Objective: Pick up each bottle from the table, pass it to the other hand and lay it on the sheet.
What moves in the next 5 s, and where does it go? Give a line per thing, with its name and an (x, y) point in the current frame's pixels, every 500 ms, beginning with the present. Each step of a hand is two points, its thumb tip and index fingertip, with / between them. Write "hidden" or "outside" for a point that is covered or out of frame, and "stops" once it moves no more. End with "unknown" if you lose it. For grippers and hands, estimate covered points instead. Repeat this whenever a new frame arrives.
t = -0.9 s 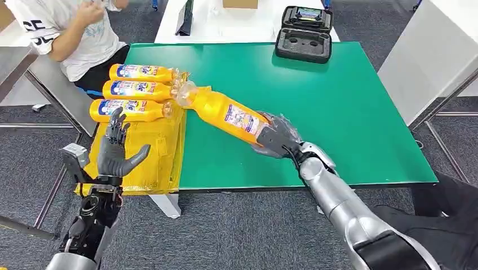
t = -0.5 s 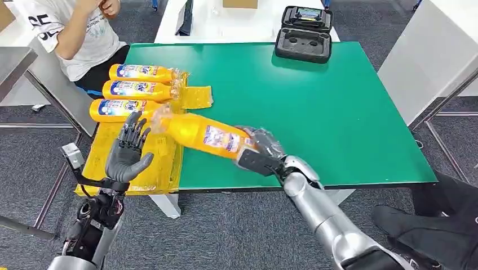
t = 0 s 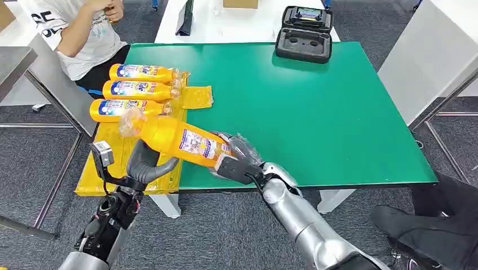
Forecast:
orange detergent bottle: (181, 139) (173, 146) (176, 148) (173, 149) (168, 153) (166, 155) (169, 154) (160, 144) (147, 133) (128, 129) (121, 130)
left robot hand: (176, 160)/(166, 128) (184, 166)/(183, 116) (187, 168)/(184, 118) (188, 168)/(186, 120) (183, 169)/(183, 131) (179, 169)/(181, 137) (179, 167)/(181, 135) (171, 153)/(171, 127) (159, 140)/(153, 118) (140, 141)/(122, 118) (131, 145)/(110, 120)
right robot hand: (211, 171)/(214, 133) (208, 178)/(207, 139) (208, 178)/(208, 140) (205, 183)/(206, 145) (201, 185)/(204, 148) (200, 187)/(203, 147) (201, 187)/(204, 143) (208, 178)/(208, 141) (220, 166)/(218, 136) (245, 150)/(241, 119) (259, 142)/(254, 110)
human hand on the left: (109, 1)/(114, 4) (114, 2)/(119, 7) (111, 1)/(115, 5) (107, 19)/(113, 23) (105, 22)/(111, 26) (106, 24)/(111, 28) (108, 24)/(114, 28) (109, 25)/(115, 29) (108, 23)/(114, 27) (96, 12)/(103, 14) (102, 4)/(107, 8)
human hand on the right: (108, 10)/(107, 16) (113, 12)/(111, 17) (111, 10)/(108, 16) outside outside outside outside outside outside (102, 2)/(98, 4) (105, 6)/(101, 10)

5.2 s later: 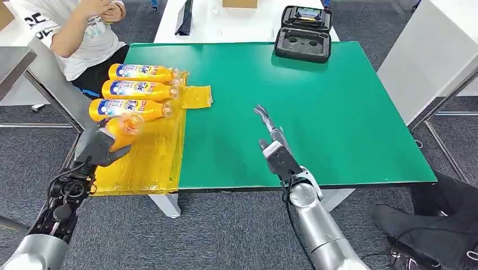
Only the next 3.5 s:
orange detergent bottle: (122, 132) (116, 162) (113, 159) (113, 155) (117, 155) (122, 148) (130, 137) (133, 133)
left robot hand: (130, 147)/(111, 121) (119, 171)/(129, 148) (117, 169)/(130, 148) (118, 166)/(133, 145) (121, 166)/(137, 145) (127, 159)/(140, 137) (135, 148)/(146, 125) (137, 144)/(149, 120)
right robot hand: (261, 141)/(256, 109) (258, 144)/(259, 109) (241, 156)/(257, 114) (236, 162)/(252, 117) (231, 164)/(247, 118) (232, 171)/(250, 127) (237, 176)/(257, 137) (238, 182)/(257, 144)
human hand on the right: (108, 9)/(103, 14) (109, 7)/(105, 12) (108, 8)/(103, 12) (113, 10)/(110, 16) (116, 11)/(114, 16) (117, 10)/(114, 15) (121, 7)/(118, 13) outside

